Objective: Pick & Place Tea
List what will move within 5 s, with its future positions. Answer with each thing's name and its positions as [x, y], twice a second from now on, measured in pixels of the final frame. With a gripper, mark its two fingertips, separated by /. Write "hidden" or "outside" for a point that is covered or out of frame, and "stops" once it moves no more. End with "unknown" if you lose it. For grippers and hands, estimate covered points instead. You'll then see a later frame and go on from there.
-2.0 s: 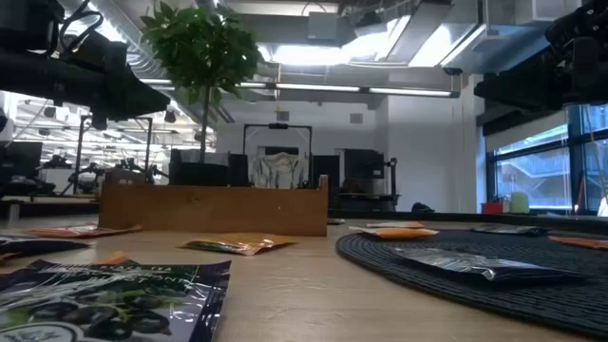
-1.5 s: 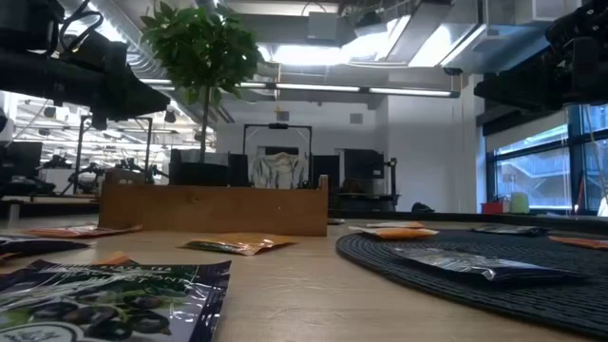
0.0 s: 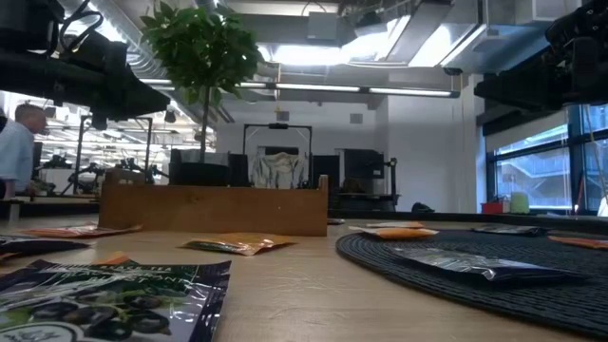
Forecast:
peach tea packet: [83, 231] [83, 231] [83, 231] [83, 231] [83, 231] [83, 231] [83, 231] [83, 231] [82, 233] [71, 238] [59, 242]
dark purple tea packet: [27, 245] [27, 245] [27, 245] [27, 245] [27, 245] [27, 245] [27, 245] [27, 245] [25, 246] [14, 252] [4, 257]
robot's left gripper: [168, 114]/[171, 110] [168, 114]/[171, 109] [168, 114]/[171, 110] [168, 114]/[171, 110] [168, 115]/[171, 109] [177, 82]/[176, 74] [141, 86]/[133, 78] [93, 168]/[93, 168] [80, 246]/[80, 247] [31, 264]/[30, 264] [110, 169]/[109, 169]
robot's right gripper: [477, 88]/[474, 92] [476, 84]/[474, 93] [475, 80]/[474, 97] [478, 68]/[473, 103] [473, 80]/[475, 110] [474, 91]/[483, 117] [476, 95]/[487, 119] [473, 88]/[476, 114] [473, 86]/[476, 113] [478, 71]/[472, 102] outside/[462, 22]

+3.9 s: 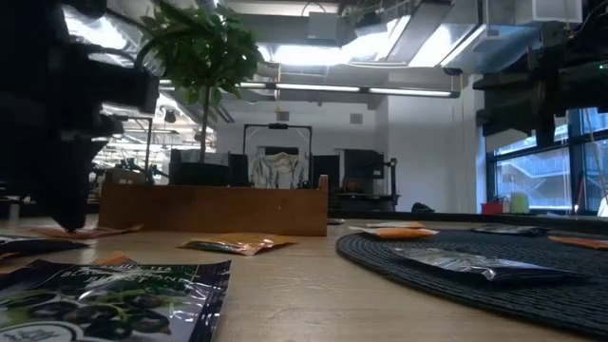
peach tea packet: [85, 232] [73, 237] [62, 241] [57, 243] [57, 243] [60, 242] [71, 239] stops
dark purple tea packet: [27, 245] [16, 251] [6, 256] [2, 258] stops
robot's left gripper: [80, 242]/[80, 242] [32, 264]/[31, 264] [88, 202]/[88, 202] [67, 190]/[66, 190] [6, 224]/[6, 224] [9, 214]/[9, 214] [9, 272]/[9, 272] [1, 277]/[1, 277] [3, 276]/[3, 276] [10, 273]/[10, 273] [17, 270]/[16, 270]
robot's right gripper: [473, 87]/[476, 114] [476, 78]/[473, 108] [485, 2]/[470, 37] outside [204, 15]/[221, 58] [104, 135]/[145, 165] [108, 158]/[151, 187] [106, 162]/[165, 198] [105, 205]/[161, 238] [108, 210]/[147, 234] [113, 220]/[129, 231]

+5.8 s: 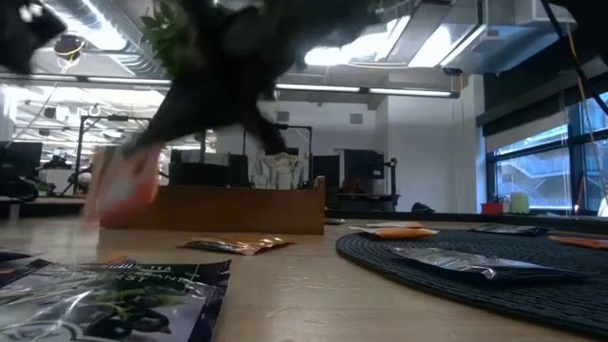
peach tea packet: [124, 182] [261, 92] [290, 142] [286, 173] [284, 179] [283, 180] [283, 180] [283, 180] [283, 180] [282, 179] [274, 171]
robot's left gripper: [33, 91]/[32, 91] outside [145, 12]/[145, 11] [156, 20]/[156, 19] [151, 23]/[151, 22] [154, 44]/[154, 44] [149, 52]/[149, 51] stops
robot's right gripper: [151, 138]/[152, 139] [290, 70]/[290, 70] [300, 130]/[300, 130] [298, 160]/[298, 160] [298, 159]/[300, 161] [278, 104]/[280, 109] [263, 104]/[265, 108] [257, 138]/[258, 140] [258, 136]/[261, 143] [264, 168]/[265, 172] [259, 153]/[259, 153]

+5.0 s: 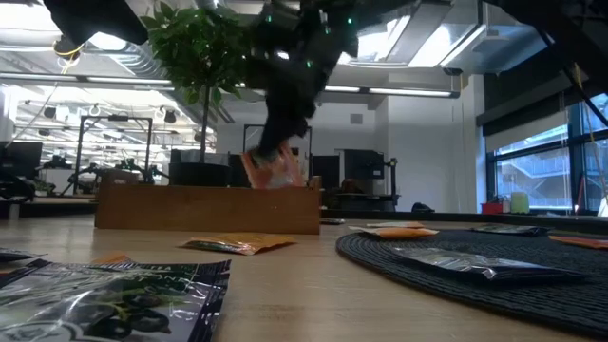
peach tea packet: [274, 171] [264, 114] [277, 152] [281, 168] [281, 171] [281, 172] [281, 172] [280, 190] [280, 196] stops
robot's left gripper: [148, 54]/[148, 54] [147, 55]/[147, 54] [149, 59]/[149, 58] [150, 59]/[149, 58] [150, 59]/[149, 58] [149, 59]/[149, 58] [149, 59]/[149, 59] [149, 59]/[149, 58] [200, 88]/[200, 88] [224, 181]/[224, 181] [214, 275]/[214, 276]
robot's right gripper: [259, 153]/[259, 153] [257, 98]/[257, 98] [269, 133]/[269, 133] [274, 150]/[275, 151] [277, 154]/[278, 155] [275, 152]/[276, 153] [275, 152]/[276, 153] [274, 151]/[277, 155] [275, 115]/[277, 129] [284, 125]/[293, 136] [283, 186]/[296, 196]

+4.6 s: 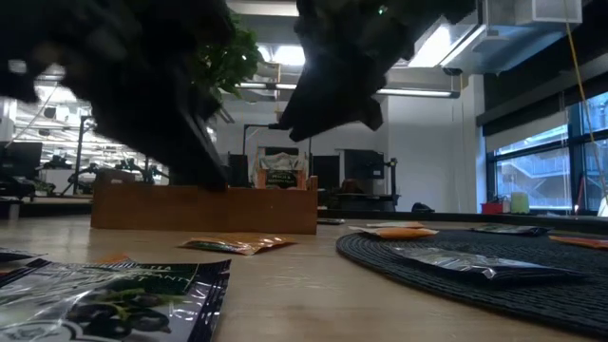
orange tea packet: [237, 244] [237, 244] [240, 243] [244, 243] [245, 245] [245, 246] [245, 245] [239, 233] [247, 233] [245, 230] [241, 226]
robot's left gripper: [228, 208]/[228, 208] [209, 278]/[209, 278] [220, 236]/[220, 236] [216, 273]/[216, 273] [203, 280]/[203, 280] [210, 277]/[210, 277] [214, 274]/[214, 274] [215, 272]/[215, 272] [213, 274]/[213, 274] [212, 275]/[212, 275] [212, 265]/[211, 266]
robot's right gripper: [282, 130]/[292, 141] [280, 191]/[295, 201] [270, 184]/[286, 196] [267, 181]/[286, 197] [256, 206]/[293, 234] [248, 223]/[287, 258] [246, 215]/[284, 258] [218, 169]/[254, 233] [229, 183]/[267, 240] [237, 197]/[262, 233] [248, 212]/[255, 222]

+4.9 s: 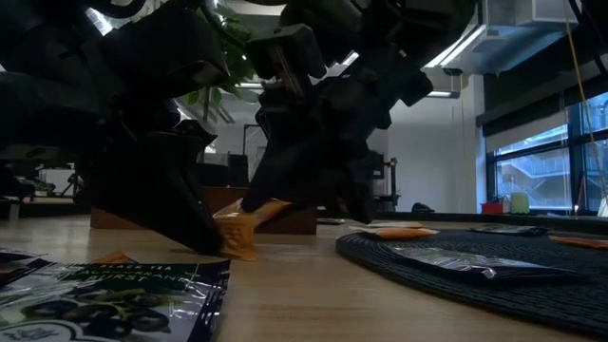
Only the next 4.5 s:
robot's left gripper: [213, 271]/[212, 272] [212, 176]/[211, 176] outside outside outside outside outside outside outside outside
robot's right gripper: [247, 210]/[256, 223] [252, 174]/[254, 178] outside outside outside outside outside outside outside outside

